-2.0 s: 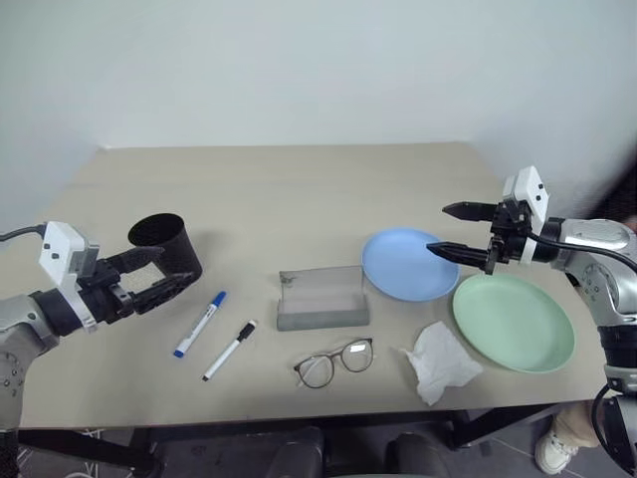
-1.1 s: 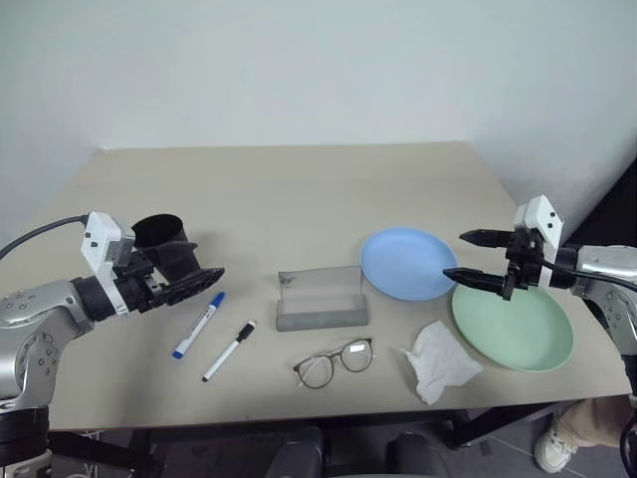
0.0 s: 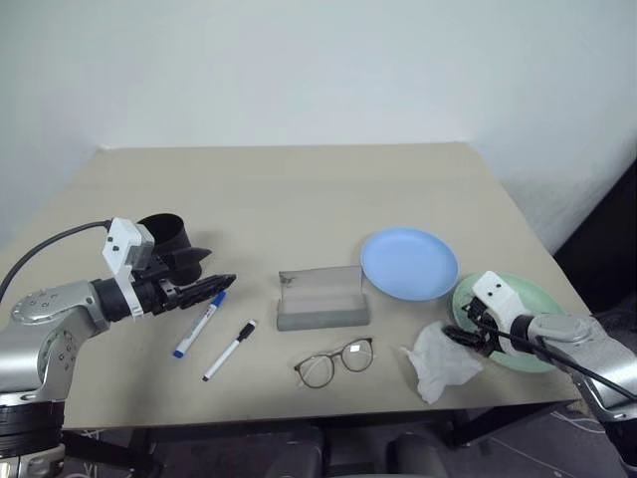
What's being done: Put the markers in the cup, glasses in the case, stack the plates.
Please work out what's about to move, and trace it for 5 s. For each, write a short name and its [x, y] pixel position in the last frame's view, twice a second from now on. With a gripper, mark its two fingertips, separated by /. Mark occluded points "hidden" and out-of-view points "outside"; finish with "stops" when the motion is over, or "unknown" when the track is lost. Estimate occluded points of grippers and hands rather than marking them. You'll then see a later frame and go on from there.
green plate: [513, 322] [513, 284] [524, 232] [446, 227] [413, 241] [404, 256] [405, 259] stops
crumpled white tissue: [439, 361] [439, 361] [439, 361] [439, 361] [439, 361] [439, 361] [439, 361] [439, 361] [439, 361] [438, 360] [435, 339]
right gripper: [462, 308]/[442, 329] [471, 294]/[465, 302] [472, 249]/[467, 258] [415, 244]/[410, 250] [390, 259]/[385, 264] [383, 273]/[379, 279] [395, 289]/[390, 307] [407, 305]/[401, 336] [405, 331]/[399, 362] [412, 342]/[408, 361] [410, 328]/[406, 338]

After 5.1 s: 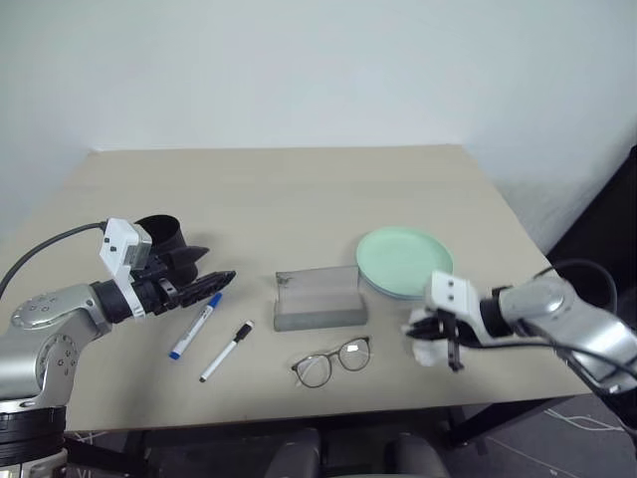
crumpled white tissue: [434, 335] [431, 245] [408, 260] stops
eyeglasses: [333, 362] [333, 362] [333, 362] [333, 362] [333, 362] [333, 362] [333, 362] [333, 362] [334, 363] [336, 350] [325, 291]
left gripper: [210, 249]/[236, 273] [209, 246]/[236, 270] [214, 247]/[241, 271] [300, 275]/[308, 310] [317, 315]/[318, 353] [333, 334]/[335, 372] [338, 337]/[342, 371] [339, 347]/[342, 367] [340, 353]/[342, 364] [341, 344]/[343, 350] [330, 286]/[332, 291]
right gripper: [409, 326]/[405, 334] [410, 227]/[406, 231] [401, 211]/[386, 229] [426, 230]/[420, 255] [431, 238]/[421, 275] [430, 240]/[419, 277] [428, 239]/[416, 275] [429, 237]/[415, 274] [427, 237]/[413, 274] [423, 238]/[410, 275] [421, 238]/[408, 274]

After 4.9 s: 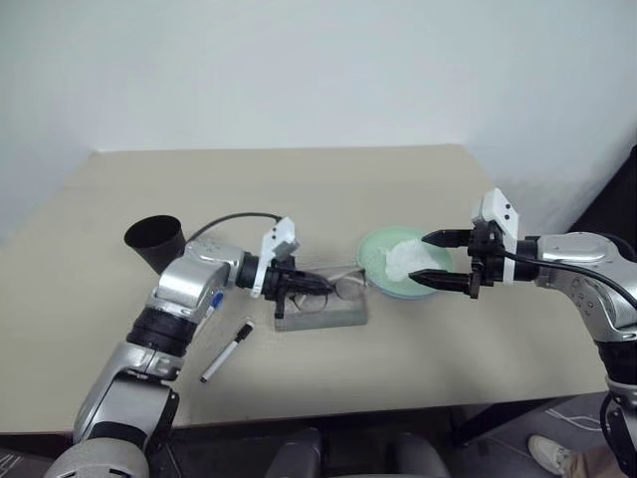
eyeglasses: [327, 290] [315, 297] [317, 310] [320, 324] [321, 332] hidden hidden hidden hidden hidden hidden
grey glasses case: [320, 299] [320, 299] [320, 309] [319, 319] [319, 326] [320, 331] [321, 336] stops
left gripper: [332, 285]/[334, 290] [320, 292]/[321, 297] [322, 297]/[321, 312] [323, 302]/[320, 328] [321, 302]/[318, 333] [318, 314]/[317, 334] [316, 326]/[316, 335] [317, 328]/[317, 333] [308, 281]/[309, 285] [245, 262]/[271, 281] [242, 284]/[286, 302]
right gripper: [421, 239]/[408, 275] [420, 236]/[406, 273] [419, 236]/[406, 273] [418, 236]/[405, 273] [418, 236]/[405, 273] [416, 237]/[403, 273] [415, 238]/[402, 274] [413, 238]/[400, 275] [413, 238]/[400, 275] [409, 241]/[397, 277] [406, 240]/[395, 277]

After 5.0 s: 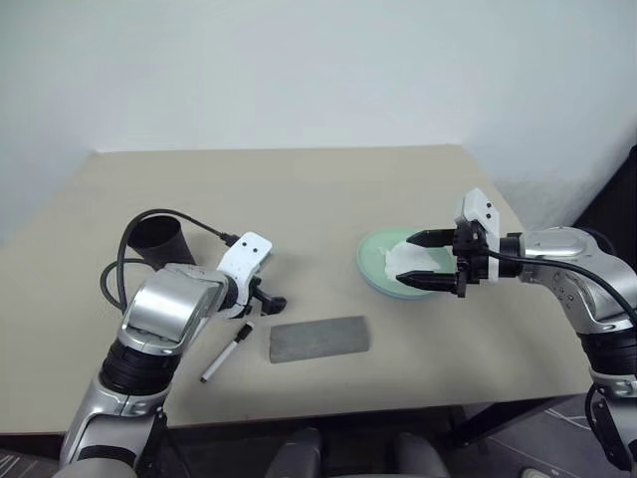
marker with black cap: [228, 351] [228, 351] [228, 351] [228, 351] [229, 351] [228, 349] [206, 280] [169, 204] [146, 167] hidden hidden
left gripper: [242, 284]/[286, 302] [227, 297]/[276, 312] [227, 313]/[266, 326] [228, 329]/[256, 340] [238, 328]/[252, 334] [238, 325]/[252, 331] [212, 259]/[224, 264] [172, 183]/[182, 185] [146, 151]/[158, 153] [140, 178]/[172, 179] [150, 195]/[200, 204]

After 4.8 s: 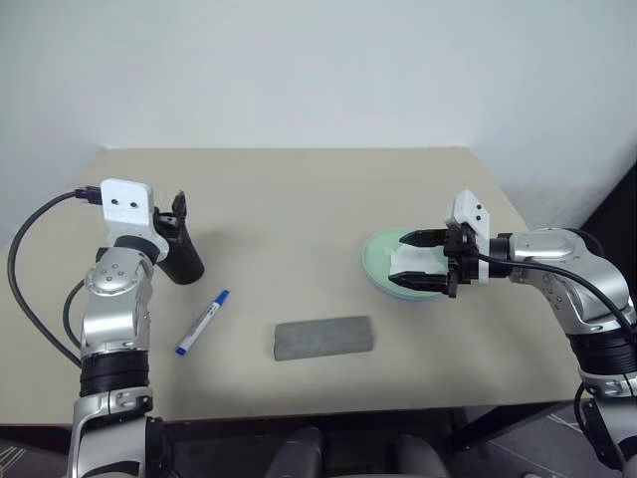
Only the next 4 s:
marker with blue cap: [199, 325] [199, 325] [199, 325] [199, 325] [204, 326] [231, 258] [223, 206] [182, 197] [151, 192]
left gripper: [129, 191]/[182, 191] [182, 200]/[228, 222] [189, 270]/[235, 287] [193, 302]/[235, 320] [201, 311]/[224, 321] [231, 249]/[241, 253] [221, 198]/[231, 202] [177, 188]/[189, 190] [143, 181]/[156, 182]

